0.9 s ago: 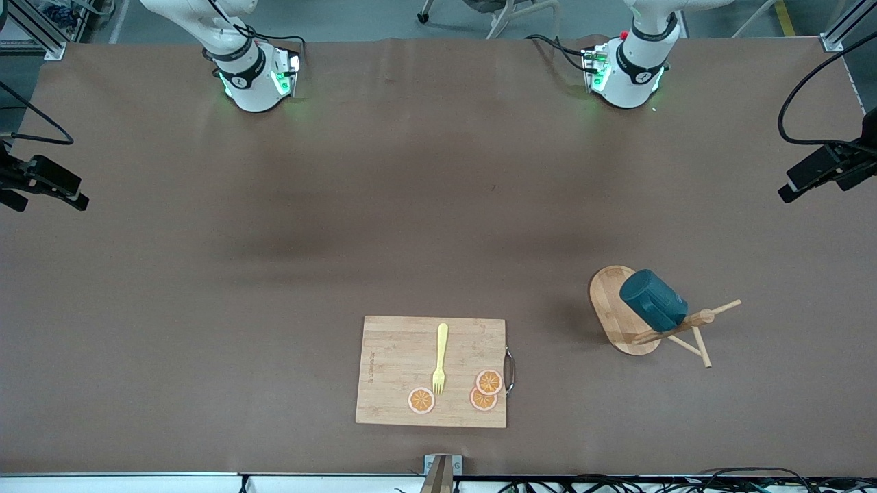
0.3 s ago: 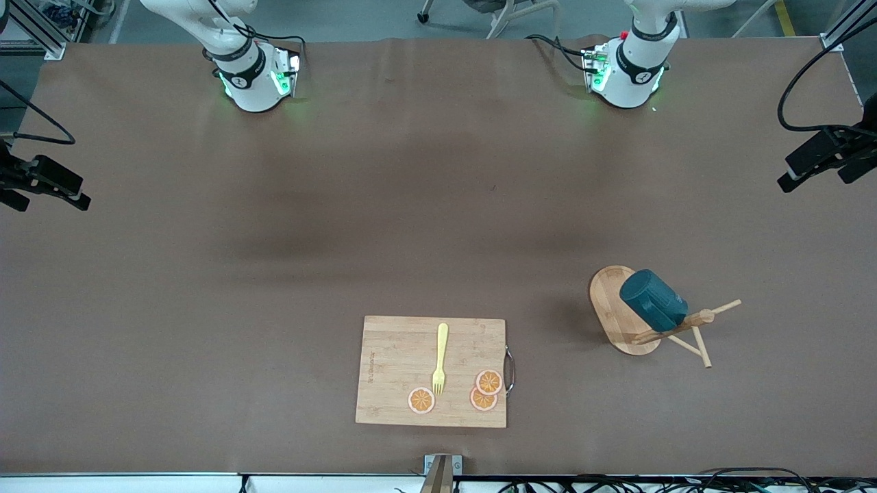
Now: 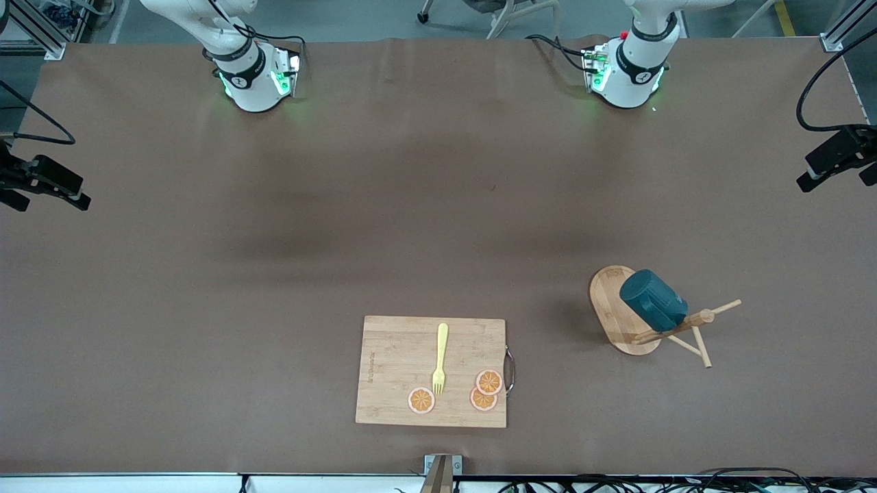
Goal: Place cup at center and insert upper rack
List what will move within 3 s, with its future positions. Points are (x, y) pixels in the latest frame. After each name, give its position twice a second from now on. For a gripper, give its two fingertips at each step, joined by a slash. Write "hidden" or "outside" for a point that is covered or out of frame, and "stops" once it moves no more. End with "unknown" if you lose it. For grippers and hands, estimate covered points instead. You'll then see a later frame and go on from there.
robot's left gripper: (803, 187)/(862, 181) (791, 189)/(850, 185) (781, 189)/(842, 188) (772, 191)/(832, 190) (767, 195)/(826, 194) (753, 189)/(815, 189) (750, 185)/(811, 185)

